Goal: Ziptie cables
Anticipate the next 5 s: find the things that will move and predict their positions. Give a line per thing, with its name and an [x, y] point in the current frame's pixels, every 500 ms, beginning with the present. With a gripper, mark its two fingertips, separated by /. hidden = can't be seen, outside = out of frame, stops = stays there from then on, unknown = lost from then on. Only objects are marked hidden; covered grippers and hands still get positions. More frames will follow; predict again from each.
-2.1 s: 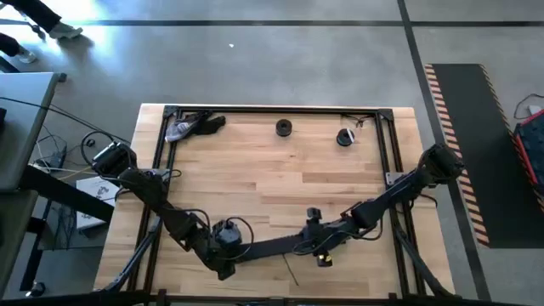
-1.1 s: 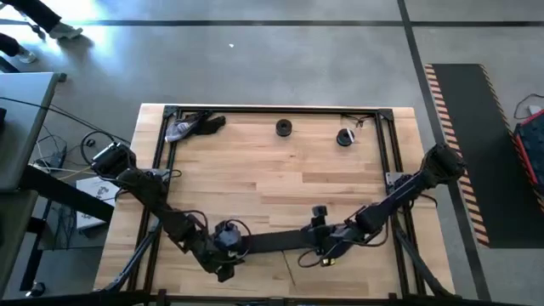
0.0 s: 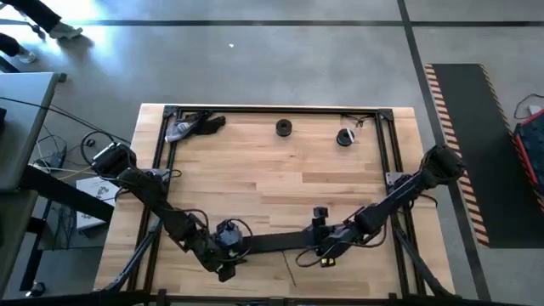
right gripper: [310, 247]/[308, 231] [310, 247]/[308, 231] [310, 247]/[308, 231] [310, 246]/[309, 231] [310, 245]/[309, 229] [311, 245]/[310, 229] [311, 245]/[310, 229] [314, 246]/[313, 230] [320, 246]/[319, 231] stops

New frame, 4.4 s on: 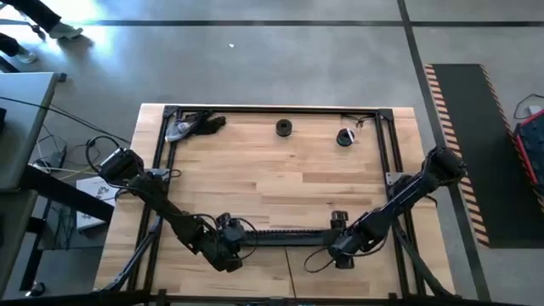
black slotted cable duct: [294, 238] [294, 238] [294, 237] [294, 237] [294, 237] [292, 248] [289, 261] [289, 264] [289, 266] [290, 269] [292, 257]
flat black duct cover: [294, 240] [294, 239] [294, 239] [295, 238] [296, 238] [296, 230] [297, 220] [310, 200] stops
bundle of thin cables: hidden hidden hidden hidden hidden hidden hidden hidden hidden [286, 265] [288, 254]
black zip tie: [290, 270] [290, 270] [291, 269] [291, 264] [292, 259] [291, 244] [289, 227] [287, 224] [287, 225] [288, 228] [286, 245]
right gripper: [325, 247]/[324, 232] [323, 246]/[322, 231] [321, 245]/[320, 230] [324, 243]/[322, 229] [327, 241]/[324, 228] [329, 236]/[328, 224] [332, 231]/[333, 220] [338, 218]/[343, 208] stops

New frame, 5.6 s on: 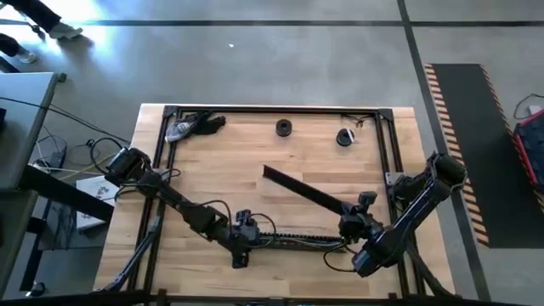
flat black duct cover: [314, 195] [306, 196] [303, 201] [300, 203] [296, 205] [293, 204] [295, 201] [296, 197] [294, 189] stops
black zip tie: [277, 243] [275, 259] stops
left gripper: [252, 246]/[253, 233] [254, 245]/[257, 226] [265, 219]/[265, 197] [266, 210]/[269, 190] [265, 205]/[269, 185] [257, 221]/[260, 197] [258, 220]/[258, 196] [261, 204]/[262, 182] [262, 195]/[263, 180] stops
right gripper: [343, 214]/[347, 204] [337, 220]/[342, 211] [331, 222]/[336, 212] [327, 224]/[332, 214] [318, 223]/[323, 213] [301, 215]/[304, 202] [301, 212]/[303, 197] [305, 206]/[308, 192] [307, 199]/[309, 184] [305, 200]/[307, 184] [305, 199]/[305, 184]

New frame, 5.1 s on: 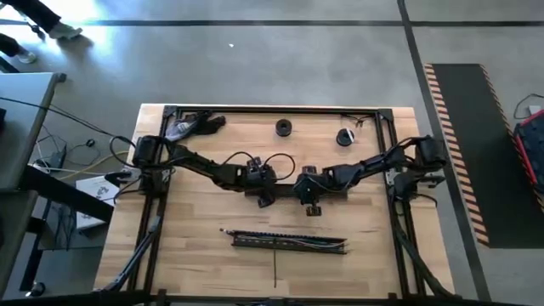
left gripper: [263, 196]/[263, 184] [266, 201]/[266, 186] [269, 207]/[269, 188] [269, 207]/[269, 188] [259, 207]/[259, 195] [258, 200]/[263, 193] [260, 203]/[261, 193] stops
right gripper: [305, 199]/[304, 184] [309, 199]/[309, 185] [314, 199]/[313, 186] [315, 196]/[314, 183] [310, 179]/[301, 171] [313, 188]/[306, 176] [317, 190]/[312, 176] [316, 190]/[311, 176] [312, 191]/[306, 178] [308, 193]/[302, 179] [306, 195]/[300, 182]

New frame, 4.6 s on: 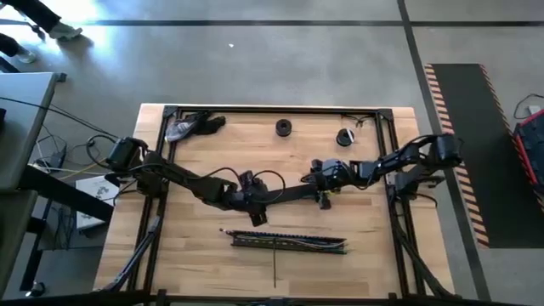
flat black duct cover: [292, 193] [290, 194] [290, 202] [289, 212] [289, 223] [288, 235] [289, 237] [290, 230] [291, 223] stops
black zip tie: [275, 263] [275, 263] [275, 263] [275, 263] [275, 263] [275, 263] [276, 256] [278, 246] [280, 235] [280, 237] [282, 243]
left gripper: [262, 205]/[259, 192] [261, 205]/[259, 191] [258, 210]/[258, 196] [253, 216]/[258, 201] [248, 224]/[255, 208] [242, 236]/[250, 219] [239, 241]/[245, 223] [238, 241]/[242, 223] [237, 241]/[239, 223] [239, 241]/[239, 223] [245, 236]/[243, 220]
right gripper: [308, 193]/[301, 179] [306, 196]/[299, 182] [305, 207]/[301, 192] [305, 219]/[304, 204] [304, 232]/[305, 216] [301, 244]/[302, 228] [301, 246]/[302, 229] [303, 240]/[303, 223] [306, 235]/[305, 216] [304, 232]/[302, 214] [303, 229]/[301, 213]

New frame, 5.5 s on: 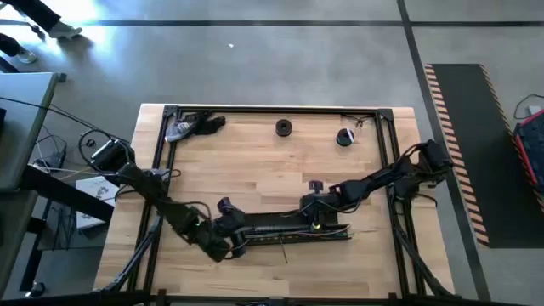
flat black duct cover: [287, 219] [288, 211] [289, 203] [289, 197] [289, 192] [289, 190] [290, 187] [293, 187] [294, 189] stops
left gripper: [253, 229]/[248, 216] [260, 217]/[258, 204] [265, 208]/[266, 194] [265, 204]/[264, 191] [264, 201]/[262, 189] [264, 201]/[261, 188] [264, 198]/[262, 184] [266, 200]/[264, 184] [264, 201]/[264, 187] [261, 202]/[264, 190] [258, 203]/[264, 194]
right gripper: [303, 225]/[301, 211] [305, 219]/[305, 204] [307, 212]/[308, 198] [304, 205]/[303, 191] [302, 198]/[300, 185] [301, 195]/[298, 181] [302, 192]/[300, 179] [307, 192]/[305, 179] [308, 193]/[305, 180] stops

